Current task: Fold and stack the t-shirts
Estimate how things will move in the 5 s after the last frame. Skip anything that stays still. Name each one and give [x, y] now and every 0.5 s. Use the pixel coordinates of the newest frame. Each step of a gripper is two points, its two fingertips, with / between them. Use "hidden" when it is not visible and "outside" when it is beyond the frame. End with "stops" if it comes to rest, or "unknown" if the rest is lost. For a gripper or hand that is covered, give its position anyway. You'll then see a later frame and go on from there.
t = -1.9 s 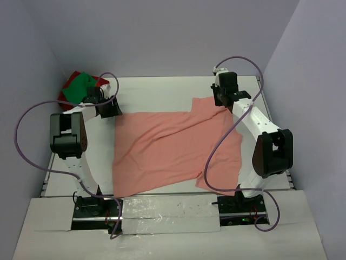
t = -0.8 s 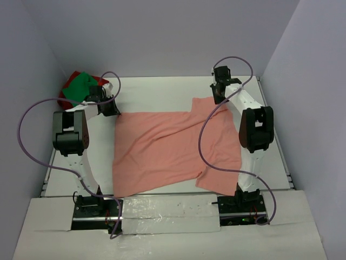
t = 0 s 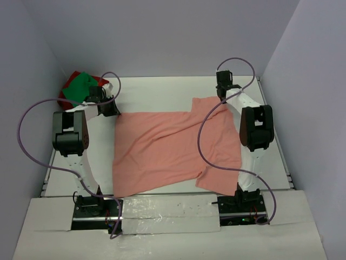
salmon pink t-shirt: [177, 146] [177, 146] [177, 146] [177, 146] [178, 144] [178, 142] [178, 140] [179, 143] [180, 148] [181, 152] [181, 153]
robot's left gripper: [120, 113]/[120, 113] [120, 113]/[120, 113] [120, 113]/[120, 113] [120, 113]/[120, 113] [121, 113]/[121, 113] [120, 112]/[120, 112] [115, 98]/[115, 98] [113, 106]/[113, 106] [112, 120]/[112, 120] [114, 131]/[114, 131] [115, 136]/[115, 136]
robot's right gripper: [229, 101]/[233, 100] [229, 95]/[233, 95] [226, 93]/[230, 93] [222, 98]/[225, 99] [223, 101]/[223, 101] [226, 98]/[226, 98] [225, 83]/[225, 83] [226, 91]/[226, 91] [231, 99]/[231, 99] [231, 106]/[231, 106] [232, 111]/[232, 111]

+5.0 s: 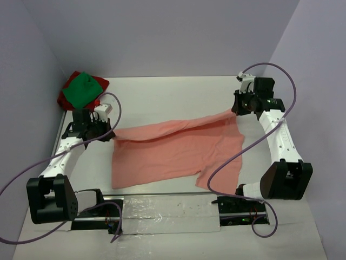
salmon pink t-shirt: [181, 153] [181, 153] [181, 153] [181, 153] [181, 153] [182, 151] [175, 146] [173, 145] stops
robot's left gripper: [115, 134]/[115, 134] [114, 140]/[121, 143] [115, 127]/[122, 129] [122, 134]/[126, 136] [120, 136]/[120, 136] [125, 136]/[125, 136] [117, 123]/[117, 123] [108, 116]/[117, 117] [100, 115]/[111, 118] [89, 151]/[98, 153] [96, 166]/[104, 167]
robot's right gripper: [233, 110]/[233, 110] [231, 116]/[235, 115] [227, 119]/[231, 119] [218, 128]/[221, 126] [219, 123]/[219, 123] [224, 115]/[224, 115] [226, 108]/[226, 108] [221, 122]/[226, 119] [211, 152]/[215, 146] [213, 147]/[217, 141] [213, 147]/[218, 141]

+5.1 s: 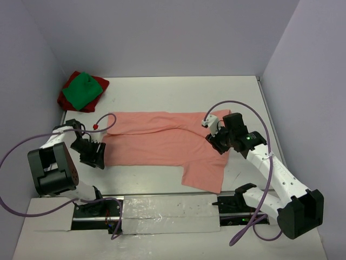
robot's left gripper: [96, 166]/[104, 167] [97, 165]/[103, 166] [100, 165]/[101, 165] [101, 165]/[101, 165] [101, 165]/[101, 165] [101, 163]/[101, 163] [100, 160]/[100, 160] stops
robot's right gripper: [213, 147]/[218, 141] [213, 147]/[218, 141] [217, 154]/[221, 147] [225, 176]/[227, 168] [221, 188]/[221, 175] [216, 190]/[213, 178] [209, 194]/[205, 181] [209, 194]/[206, 184] [209, 195]/[206, 186] [206, 190]/[205, 187] [205, 186]/[205, 186]

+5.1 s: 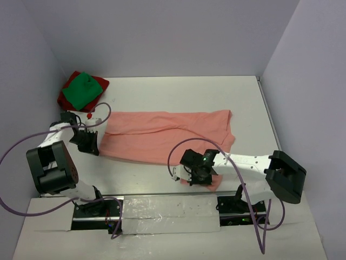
salmon pink t-shirt: [172, 144] [170, 138] [170, 136] [170, 134] [169, 131] stops
robot's left gripper: [98, 154]/[98, 154] [98, 148]/[98, 148] [98, 137]/[98, 137] [107, 131]/[107, 131] [106, 130]/[106, 130] [98, 136]/[98, 136] [96, 134]/[99, 134] [92, 127]/[99, 127] [109, 109]/[109, 109] [130, 129]/[130, 129] [124, 137]/[124, 137]
robot's right gripper: [204, 183]/[204, 183] [205, 162]/[205, 162] [208, 144]/[208, 144] [209, 133]/[209, 133] [209, 127]/[209, 127] [215, 120]/[215, 120] [216, 121]/[216, 121] [212, 121]/[219, 111] [217, 99]/[217, 99] [217, 110]/[217, 110] [218, 115]/[218, 115]

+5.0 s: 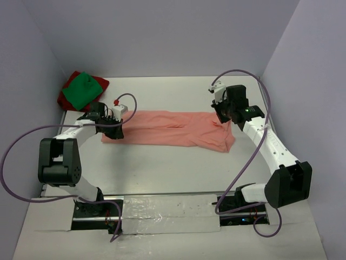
salmon pink t-shirt: [170, 129] [170, 129] [170, 129] [170, 129] [170, 129] [170, 129] [170, 127] [174, 127] [189, 133] [209, 147] [213, 159]
robot's left gripper: [124, 137]/[124, 137] [115, 119]/[115, 119] [110, 110]/[110, 110] [113, 116]/[113, 116] [116, 128]/[116, 128] [118, 132]/[118, 132] [122, 121]/[122, 121] [123, 120]/[123, 120] [140, 131]/[140, 131] [177, 180]/[177, 180] [202, 185]/[202, 185]
robot's right gripper: [218, 115]/[218, 115] [218, 117]/[218, 117] [219, 118]/[219, 118] [219, 120]/[219, 120] [219, 119]/[219, 119] [220, 119]/[220, 119] [220, 118]/[220, 118] [220, 113]/[220, 113] [224, 108]/[224, 108] [231, 103]/[231, 103] [233, 103]/[233, 103]

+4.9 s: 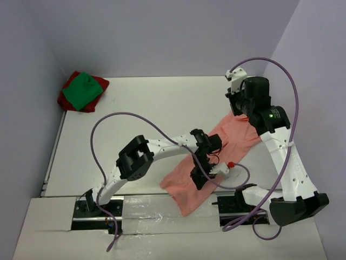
salmon pink t-shirt: [213, 159] [213, 159] [213, 159] [213, 159] [213, 158] [205, 148] [190, 130] [188, 128] [191, 133] stops
robot's left gripper: [200, 190]/[200, 190] [218, 131]/[218, 131] [225, 126]/[225, 126] [243, 129]/[243, 129] [240, 144]/[240, 144] [226, 128]/[226, 128] [189, 102]/[189, 102] [196, 107]/[196, 107] [196, 103]/[204, 108] [125, 55]/[138, 56] [100, 95]/[112, 96]
robot's right gripper: [233, 102]/[233, 102] [231, 106]/[242, 102] [248, 101]/[273, 97] [244, 103]/[268, 99] [250, 105]/[275, 100] [253, 104]/[280, 99] [251, 104]/[278, 99] [251, 105]/[278, 100] [237, 111]/[260, 103] [200, 143]/[212, 128] [189, 174]/[190, 155]

